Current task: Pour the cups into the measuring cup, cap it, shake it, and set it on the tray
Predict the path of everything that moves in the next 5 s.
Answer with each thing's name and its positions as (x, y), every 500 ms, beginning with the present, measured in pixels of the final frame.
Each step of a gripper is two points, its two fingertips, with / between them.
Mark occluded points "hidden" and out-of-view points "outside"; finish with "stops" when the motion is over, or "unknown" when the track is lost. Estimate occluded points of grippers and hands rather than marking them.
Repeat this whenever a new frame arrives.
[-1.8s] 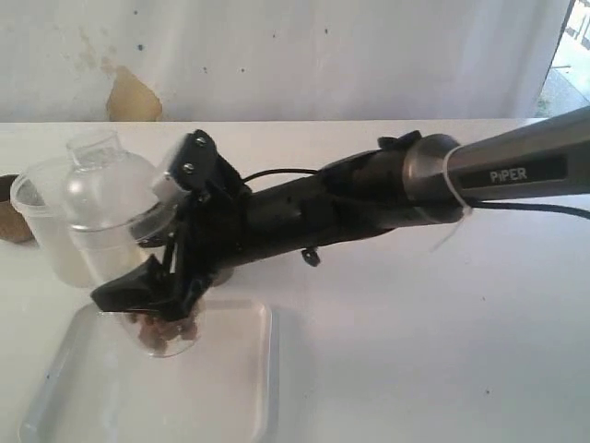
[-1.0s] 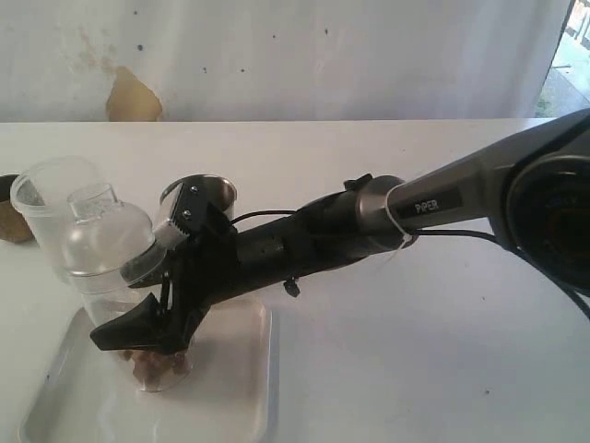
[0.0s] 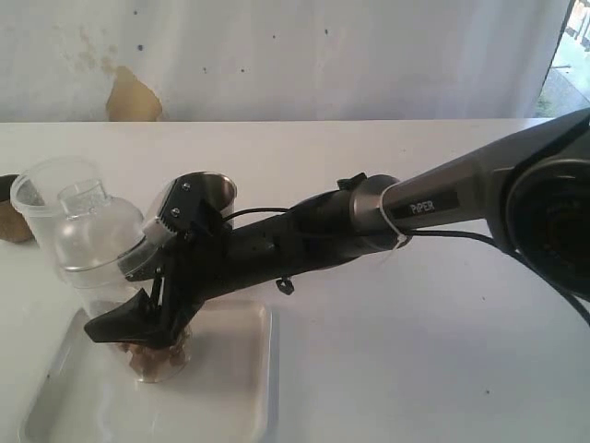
clear lidded shaker measuring cup with brown pieces: (115, 278) (123, 267) (130, 257) (128, 229) (132, 228) (86, 268) (72, 263) (61, 270) (52, 277) (48, 289) (44, 300)
robot's right gripper: (95, 336)/(126, 280) (99, 343)/(126, 283) (98, 317)/(122, 261) (89, 279)/(116, 216) (107, 294)/(133, 230) (68, 332)/(95, 269) (52, 326)/(81, 262) (37, 331)/(69, 264) (29, 339)/(63, 271) (31, 351)/(68, 284) (28, 362)/(58, 289)

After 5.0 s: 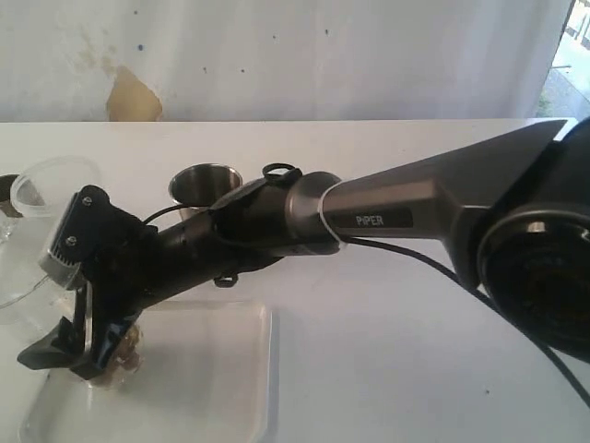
clear lidded shaker measuring cup with brown pieces: (44, 300) (27, 223) (29, 168) (42, 157) (40, 162) (45, 187) (55, 218) (81, 271) (101, 281) (102, 286) (106, 297)
robot's right gripper: (28, 362)/(58, 289) outside/(22, 190) outside/(34, 142) outside/(73, 118) outside/(50, 95) outside/(22, 134) outside/(73, 212) (36, 320)/(97, 247) (61, 327)/(115, 258) (63, 336)/(117, 268) (54, 343)/(119, 261)

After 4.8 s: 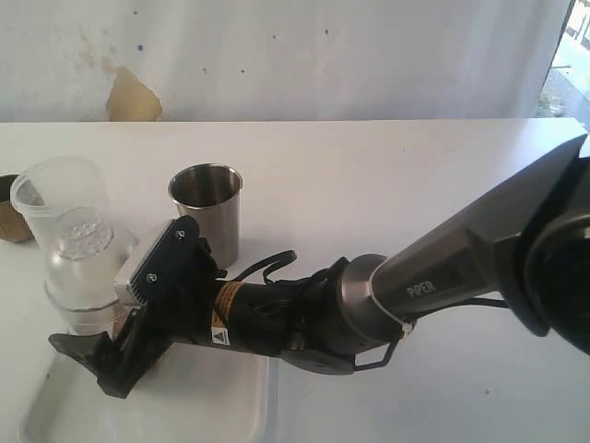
robot's right gripper: (56, 341)/(118, 263) (54, 342)/(119, 260) (45, 308)/(114, 226) (17, 260)/(95, 170) (55, 103)/(107, 72) outside outside outside outside outside outside

